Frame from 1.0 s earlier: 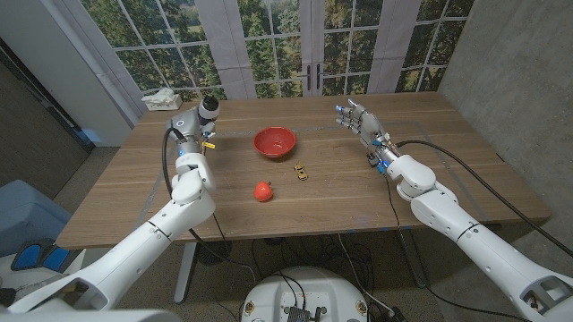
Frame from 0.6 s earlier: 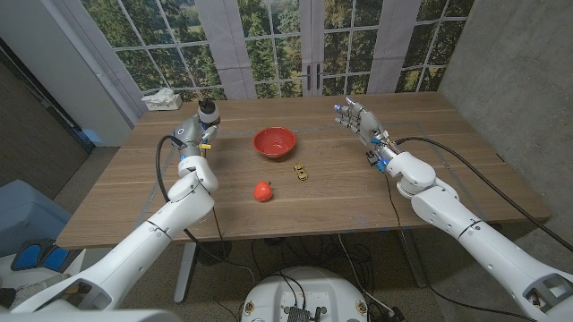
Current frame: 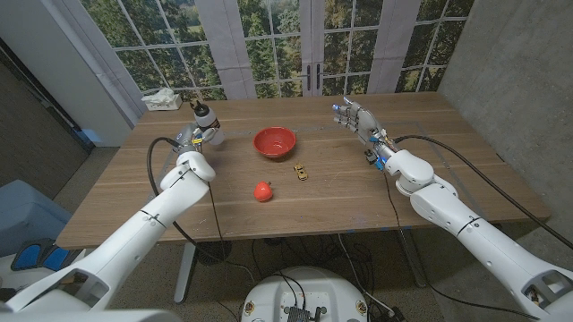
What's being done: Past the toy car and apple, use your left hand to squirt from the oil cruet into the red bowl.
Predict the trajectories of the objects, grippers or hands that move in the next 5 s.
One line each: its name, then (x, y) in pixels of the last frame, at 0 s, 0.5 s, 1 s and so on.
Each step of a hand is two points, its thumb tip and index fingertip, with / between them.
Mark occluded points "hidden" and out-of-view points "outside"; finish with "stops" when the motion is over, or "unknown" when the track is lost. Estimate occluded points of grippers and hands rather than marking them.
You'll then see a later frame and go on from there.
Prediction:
translucent oil cruet with black cap: (209, 124) (209, 129) (209, 132) (211, 133) (208, 131) (198, 137) (203, 140) stops
left robot hand: (216, 129)/(207, 120) (218, 130)/(205, 124) (218, 134)/(203, 128) (221, 137)/(199, 130) (222, 137)/(194, 127) (222, 127)/(192, 118) (220, 112)/(195, 106) (218, 101)/(198, 100) (216, 98)/(204, 97) (215, 97)/(214, 93) (221, 97)/(223, 92)
right robot hand: (345, 98)/(333, 106) (343, 98)/(332, 107) (342, 99)/(331, 107) (343, 99)/(331, 107) (342, 99)/(331, 108) (342, 100)/(331, 109) (344, 101)/(332, 110) (347, 102)/(335, 111) (355, 102)/(341, 111) (364, 101)/(349, 110) (372, 101)/(360, 107)

